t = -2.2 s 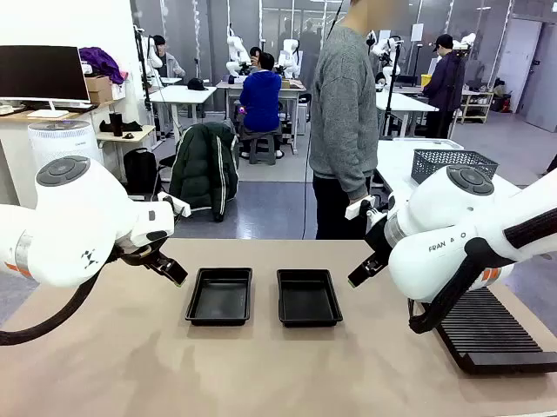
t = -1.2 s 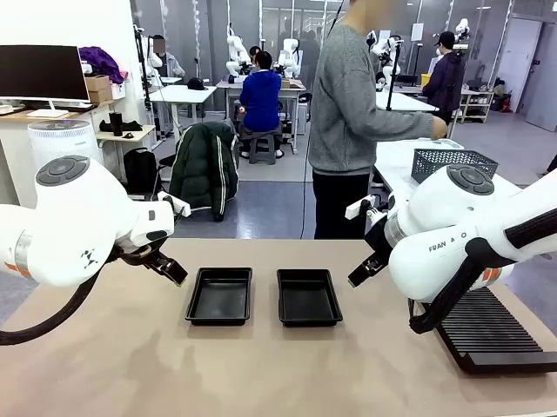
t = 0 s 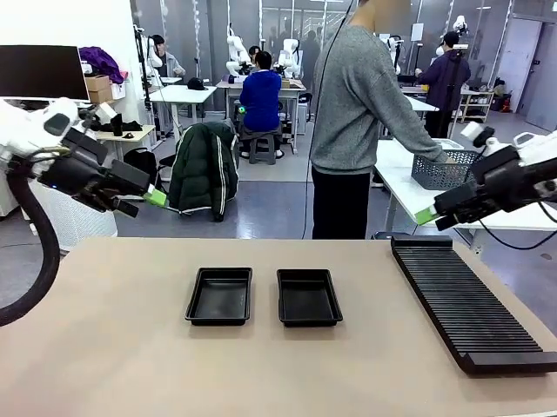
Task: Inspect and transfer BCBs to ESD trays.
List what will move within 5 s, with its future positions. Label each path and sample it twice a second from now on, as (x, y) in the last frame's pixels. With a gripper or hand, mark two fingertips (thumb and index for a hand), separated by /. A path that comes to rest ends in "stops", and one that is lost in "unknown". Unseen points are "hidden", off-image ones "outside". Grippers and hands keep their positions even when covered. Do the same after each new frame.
green circuit board: hidden hidden (458, 134) (443, 124) (432, 119) (430, 119) (432, 120) (435, 122) (434, 122) (429, 124) (430, 124)
hand on the left: (455, 166)/(459, 172) (460, 165)/(464, 168) (465, 134)/(475, 132) (450, 116)/(457, 118) (437, 111)/(442, 116) (433, 109)/(438, 114) (432, 109)/(439, 110) (420, 118)/(427, 118) (408, 128)/(411, 134) (420, 124)/(423, 128) (426, 123)/(430, 128)
hand on the right: outside outside outside (387, 131)/(390, 135) (408, 114)/(412, 114) (424, 106)/(432, 103) (427, 111)/(437, 109) (426, 119)/(441, 109) (426, 121)/(442, 106) (423, 120)/(436, 113) (422, 120)/(431, 117)
robot's left gripper: (162, 201)/(137, 212) (134, 176)/(128, 204) (102, 179)/(109, 213) (92, 177)/(103, 211) (86, 175)/(101, 209) stops
robot's right gripper: (439, 226)/(420, 219) (458, 221)/(453, 197) (480, 217)/(490, 180) (497, 218)/(511, 177) (501, 216)/(518, 173) (500, 215)/(517, 173) (500, 215)/(517, 173) (499, 218)/(515, 176) (498, 222)/(514, 180) (496, 218)/(513, 177) (493, 214)/(510, 173)

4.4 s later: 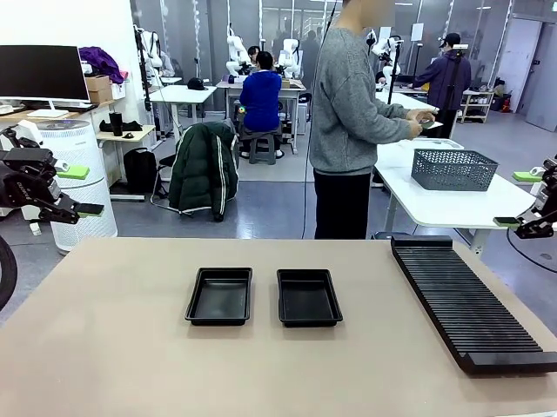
green circuit board: (429, 124) (430, 124) (431, 124) (431, 124) (431, 123) (437, 117) (436, 113) (433, 113) (417, 114) (385, 129) (350, 152)
hand on the left: (419, 124)/(422, 129) (425, 123)/(429, 128) (432, 123)/(436, 127) (432, 122)/(436, 127) (432, 122)/(437, 128) (432, 114)/(439, 126) (435, 112)/(440, 122) (434, 113)/(439, 120) (421, 113)/(423, 126) (388, 124)/(389, 141) (347, 142)/(348, 160)
hand on the right: (424, 120)/(437, 112) (422, 120)/(432, 116) (420, 120)/(427, 120) (420, 120)/(427, 120) (420, 119)/(427, 119) (414, 118)/(421, 118) (405, 118)/(410, 120) (400, 120)/(405, 122) (404, 114)/(410, 113) (386, 122)/(392, 122) (351, 143)/(356, 149)

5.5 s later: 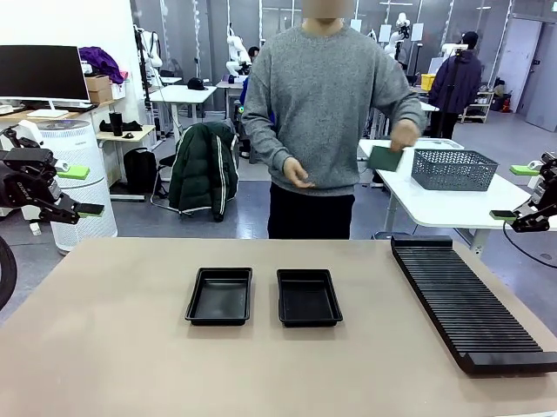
green circuit board: (385, 159) (444, 226) (449, 269) (452, 274) stops
hand on the left: (307, 176)/(314, 185) (287, 203)/(294, 208) (286, 204)/(293, 209) (285, 204)/(293, 209) (285, 205)/(293, 209) (275, 214)/(281, 218) (254, 225)/(256, 228) (261, 233)/(259, 239) (277, 234)/(274, 240) (305, 224)/(302, 230) (341, 203)/(338, 209)
hand on the right: (394, 146)/(397, 151) (453, 211)/(458, 216) (458, 256)/(457, 262) (461, 262)/(461, 267) (461, 263)/(465, 271) (444, 241)/(456, 247) (371, 224)/(374, 229) (363, 211)/(364, 216) (358, 201)/(360, 207) (356, 195)/(359, 202) outside
robot's right gripper: (493, 214)/(511, 173) (493, 214)/(511, 173) (493, 214)/(511, 173) (493, 214)/(511, 173) (493, 214)/(511, 173) (493, 214)/(511, 173) (493, 214)/(511, 173) (493, 214)/(511, 173) (501, 201)/(517, 160) (507, 185)/(515, 152) (509, 175)/(510, 157)

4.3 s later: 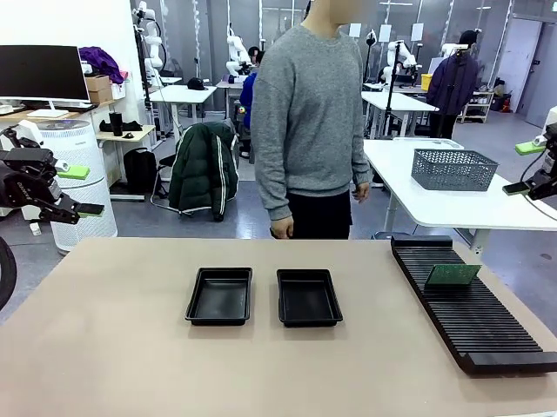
green circuit board: hidden hidden hidden hidden hidden hidden hidden hidden hidden (451, 120) (439, 120)
hand on the left: (291, 233)/(287, 239) (327, 211)/(324, 217) (363, 190)/(360, 196) (404, 160)/(403, 166) (442, 153)/(446, 155) (453, 163)/(457, 167) (453, 168)/(457, 174) (460, 163)/(464, 168) (461, 142)/(466, 145) (459, 112)/(465, 110) (446, 113)/(451, 117)
hand on the right: (356, 195)/(359, 202) outside outside outside outside outside outside outside outside (390, 137)/(389, 143) outside
robot's right gripper: (505, 191)/(516, 153) (509, 178)/(512, 153) (511, 178)/(519, 171) (511, 172)/(537, 184) (500, 172)/(531, 189) (501, 172)/(532, 189) (493, 180)/(521, 198) (480, 203)/(504, 225) (475, 218)/(494, 242) (465, 230)/(480, 255) (459, 238)/(473, 263)

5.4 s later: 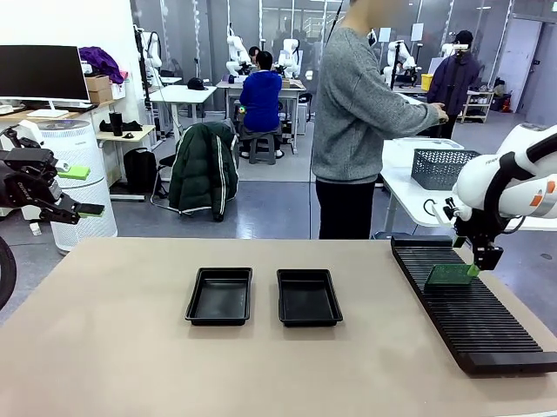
green circuit board: (453, 275) (453, 275) (453, 275) (452, 275) (452, 275) (452, 275) (452, 275) (454, 273) (456, 270) (461, 264) (476, 246)
green circuit board: (437, 118) (435, 118) (434, 119) (437, 119) (432, 129) (433, 128) (434, 128) (435, 128) (436, 128) (438, 127) (446, 120)
hand on the left: (443, 112)/(448, 118) (445, 109)/(453, 107) (409, 145)/(411, 151) (408, 133)/(410, 139) (421, 127)/(425, 131) (427, 127)/(430, 131) (432, 127)/(436, 131) (435, 126)/(440, 131) (436, 125)/(441, 131) (437, 123)/(443, 131) (441, 114)/(449, 127)
hand on the right: (434, 107)/(444, 104) (428, 111)/(444, 102) (424, 121)/(445, 102) (424, 121)/(443, 102) (423, 123)/(436, 115) (422, 122)/(432, 118) (421, 122)/(429, 121) (420, 121)/(426, 122) (420, 121)/(426, 121) (419, 120)/(426, 120) outside
robot's right gripper: (457, 248)/(471, 274) (456, 254)/(470, 279) (456, 258)/(467, 279) (456, 261)/(464, 278) (455, 265)/(460, 277) (456, 268)/(459, 274) (458, 271)/(458, 271) (458, 270)/(458, 270) (458, 270)/(458, 270) (464, 260)/(464, 261) (479, 240)/(479, 241)

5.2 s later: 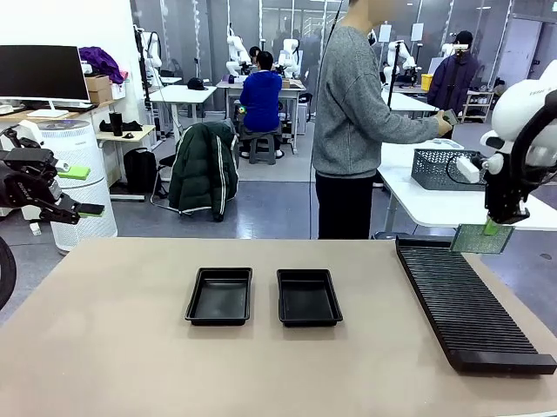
green circuit board: (482, 239) (492, 222) (501, 206) (505, 199) (505, 199) (505, 199) (505, 199) (504, 199) (488, 200) (468, 206) (412, 213)
green circuit board: (449, 117) (444, 117) (438, 116) (436, 116) (427, 122) (416, 128) (412, 133) (428, 144) (433, 144) (438, 143) hidden
hand on the left: (442, 111)/(452, 126) (441, 114)/(448, 123) (440, 116)/(444, 120) (439, 117)/(443, 120) (430, 121)/(434, 128) (420, 125)/(424, 132) (418, 126)/(422, 133) (399, 129)/(399, 137) (373, 171)/(371, 179) (376, 172)/(374, 180) (383, 140)/(379, 150)
hand on the right: outside outside (383, 142)/(381, 146) (383, 142)/(381, 146) (392, 127)/(395, 129) (402, 118)/(408, 119) (406, 122)/(412, 124) (423, 144)/(431, 146) (423, 146)/(431, 148) (423, 133)/(431, 130) outside
robot's right gripper: (487, 232)/(488, 233) (499, 209)/(499, 210) (510, 192)/(510, 193) (512, 191)/(512, 192) (511, 191)/(512, 192) (511, 191)/(512, 192) (511, 191)/(512, 192) (511, 191)/(511, 192) (494, 192)/(494, 192) (475, 199)/(475, 199) (420, 207)/(419, 207)

